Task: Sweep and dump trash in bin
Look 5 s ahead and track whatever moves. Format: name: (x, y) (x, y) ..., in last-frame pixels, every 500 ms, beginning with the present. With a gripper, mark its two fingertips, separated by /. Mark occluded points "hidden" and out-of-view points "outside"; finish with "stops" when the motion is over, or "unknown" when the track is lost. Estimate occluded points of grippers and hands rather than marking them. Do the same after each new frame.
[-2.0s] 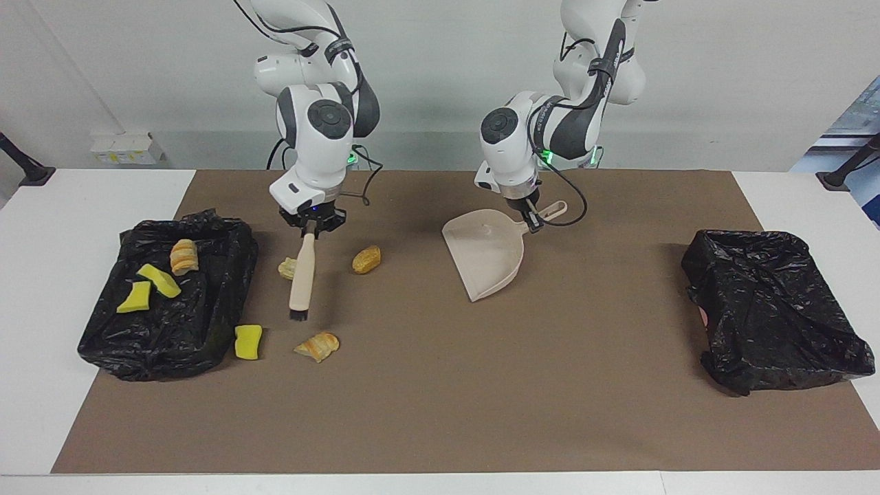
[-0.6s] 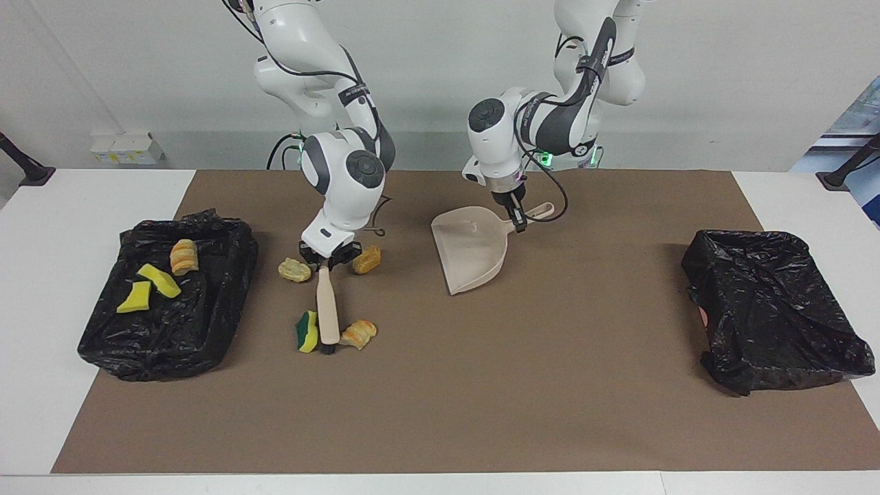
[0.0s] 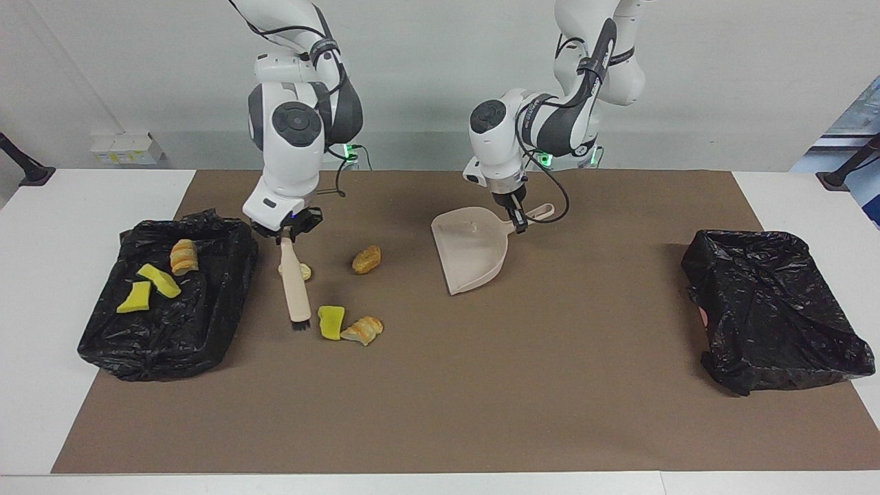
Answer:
beige hand brush: (293, 281) (271, 278) (278, 256) (319, 268) (358, 262) (350, 271) (320, 318) (335, 326) (363, 307) (403, 268) (429, 244)
yellow and green sponge: (330, 322) (330, 322) (330, 322) (337, 324) (355, 318) (356, 329) (349, 356) (352, 368) (375, 348) (417, 306) (442, 280)
striped croissant: (362, 330) (362, 330) (362, 330) (363, 331) (369, 339) (370, 344) (374, 344) (378, 342) (398, 318) (436, 276) (461, 256)
brown bread roll: (366, 260) (366, 260) (366, 260) (366, 260) (379, 252) (382, 253) (382, 253) (382, 253) (384, 251) (386, 244) (386, 237)
pale pastry piece: (294, 269) (294, 270) (290, 271) (318, 277) (362, 274) (371, 274) (371, 274) (371, 274) (376, 269) (388, 258) (400, 250)
robot's right gripper: (282, 241)/(294, 239) (267, 229)/(278, 230) (278, 223)/(288, 224) (313, 237)/(323, 237) (346, 231)/(356, 229) (334, 240)/(344, 238) (294, 286)/(304, 282) (308, 312)/(318, 307) (332, 285)/(341, 279) (372, 247)/(379, 241) (408, 219)/(416, 214)

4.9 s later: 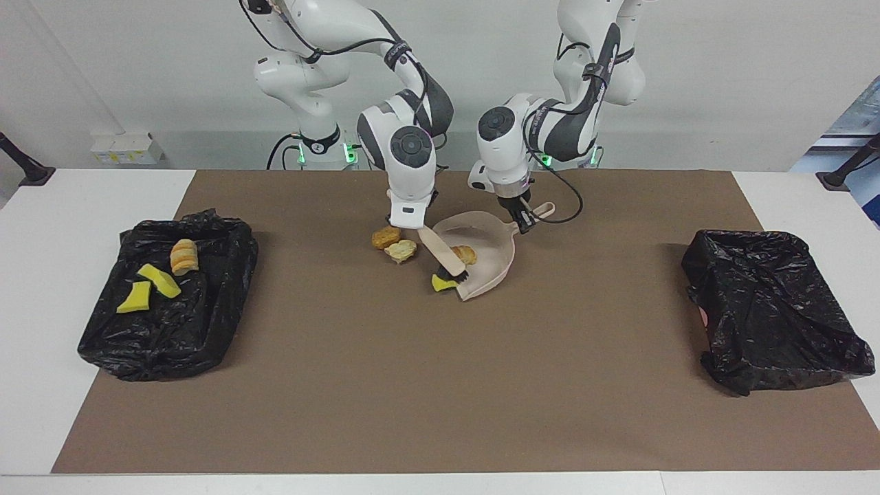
beige hand brush: (437, 246) (393, 236) (361, 229) (360, 230) (395, 234) (439, 239) (438, 237) (412, 237) (417, 230) (446, 220) (449, 216)
beige dustpan: (478, 250) (478, 250) (478, 250) (478, 250) (478, 250) (478, 250) (479, 250) (480, 250) (491, 250) (514, 252) (569, 258)
yellow and green sponge: (444, 282) (432, 271) (429, 268) (429, 268) (446, 272) (470, 276) (477, 274) (477, 275) (481, 274) (503, 276) (561, 280)
striped croissant: (461, 256) (461, 256) (461, 256) (461, 256) (473, 258) (491, 261) (492, 260) (494, 260) (501, 261) (524, 263) (583, 270)
brown bread roll: (386, 237) (386, 237) (386, 237) (386, 237) (416, 238) (457, 239) (465, 234) (466, 235) (479, 231) (502, 233) (554, 236)
pale pastry piece: (400, 250) (400, 250) (400, 250) (400, 250) (429, 251) (469, 253) (475, 249) (476, 249) (486, 248) (510, 249) (563, 254)
robot's left gripper: (517, 224)/(523, 232) (517, 224)/(522, 232) (517, 224)/(522, 232) (517, 224)/(522, 232) (517, 224)/(522, 232) (517, 224)/(522, 232) (517, 224)/(522, 232) (519, 226)/(524, 234) (535, 232)/(539, 242) (559, 235)/(563, 245) (610, 236)/(615, 246)
robot's right gripper: (407, 224)/(415, 219) (374, 203)/(383, 199) (350, 199)/(360, 197) (356, 196)/(365, 196) (386, 206)/(395, 206) (427, 209)/(436, 207) (428, 205)/(437, 203) (401, 206)/(410, 204) (405, 199)/(414, 198) (438, 193)/(447, 193) (435, 191)/(456, 190)

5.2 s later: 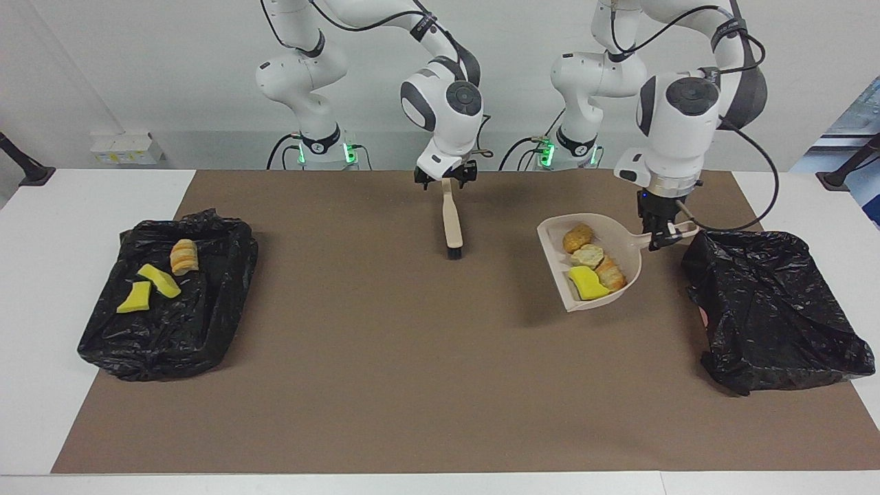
beige dustpan: (594, 260) (686, 265) (784, 260) (816, 268) (831, 277) (844, 278) (860, 270) (859, 269) (813, 281) (719, 302) (617, 318)
yellow and green sponge: (587, 282) (686, 289) (787, 282) (813, 293) (806, 306) (772, 323) (765, 327) (765, 327) (765, 327) hidden (765, 327)
striped croissant: (609, 272) (708, 281) (811, 275) (841, 285) (834, 296) (786, 307) (777, 309) (777, 309) (777, 309) hidden (777, 309)
brown bread roll: (577, 238) (663, 243) (758, 237) (786, 245) (781, 257) (739, 264) (732, 264) (732, 264) (732, 264) hidden (732, 264)
pale pastry piece: (587, 256) (678, 261) (776, 255) (802, 264) (797, 277) (743, 290) (732, 292) (732, 292) (732, 292) hidden (732, 292)
robot's left gripper: (646, 238)/(652, 248) (738, 239)/(748, 250) (846, 233)/(858, 244) outside outside outside outside outside outside (771, 259)/(785, 269) (646, 268)/(660, 276)
robot's right gripper: (427, 188)/(459, 187) (385, 194)/(424, 189) (301, 205)/(347, 197) (228, 207)/(278, 202) (189, 187)/(241, 186) (202, 167)/(252, 165) (212, 174)/(262, 171) (209, 191)/(259, 187) stops

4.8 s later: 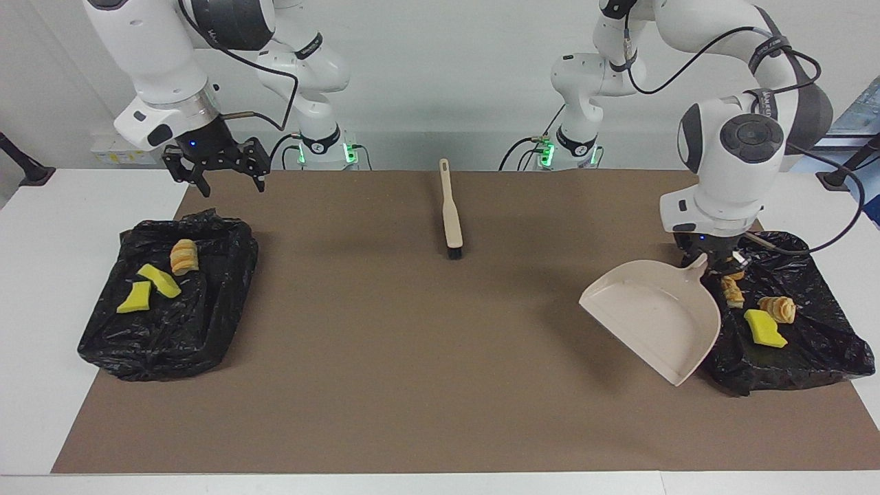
beige dustpan: (659, 313) (575, 322) (517, 330) (488, 337) (461, 340) (448, 339) stops
robot's left gripper: (699, 264)/(713, 273) (592, 270)/(605, 276) (515, 272)/(528, 275) (482, 282)/(496, 283) (459, 291)/(472, 292) (450, 286)/(463, 288) (452, 287)/(469, 289) (478, 289)/(519, 290) (559, 252)/(606, 257) (651, 178)/(702, 188) (668, 163)/(719, 173)

